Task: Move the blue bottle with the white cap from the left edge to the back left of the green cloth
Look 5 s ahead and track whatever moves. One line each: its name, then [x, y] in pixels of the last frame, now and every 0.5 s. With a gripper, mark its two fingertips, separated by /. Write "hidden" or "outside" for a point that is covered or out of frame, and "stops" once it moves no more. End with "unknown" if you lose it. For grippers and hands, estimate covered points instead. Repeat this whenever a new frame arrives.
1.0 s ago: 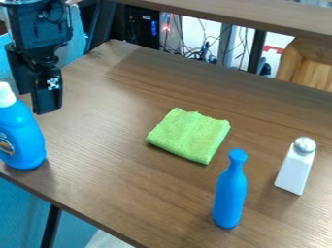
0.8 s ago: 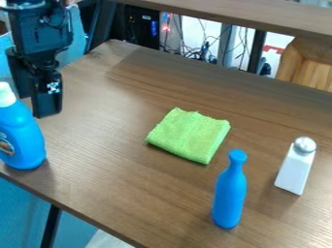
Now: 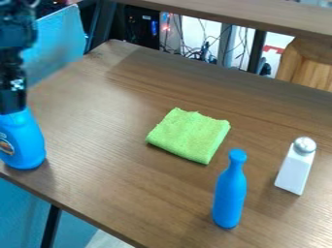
blue bottle with white cap: [18, 131] [18, 131] [18, 131] [18, 131] [18, 131] [26, 121] [60, 73] [78, 70] [89, 79] stops
black robot gripper: [12, 111]/[0, 92] [2, 93]/[0, 75] [1, 95]/[0, 77] [3, 105]/[0, 86] [8, 109]/[0, 94] [15, 97]/[6, 87] [48, 47]/[37, 40] [72, 47]/[62, 42] [87, 57]/[76, 52] [91, 53]/[76, 46] [95, 48]/[76, 39]

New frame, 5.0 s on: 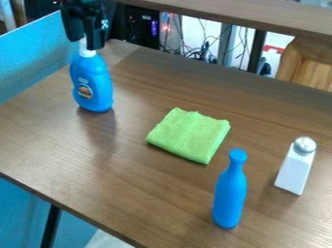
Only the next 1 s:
black robot gripper: [95, 48]/[76, 39] [113, 40]/[90, 31] [148, 53]/[122, 41]

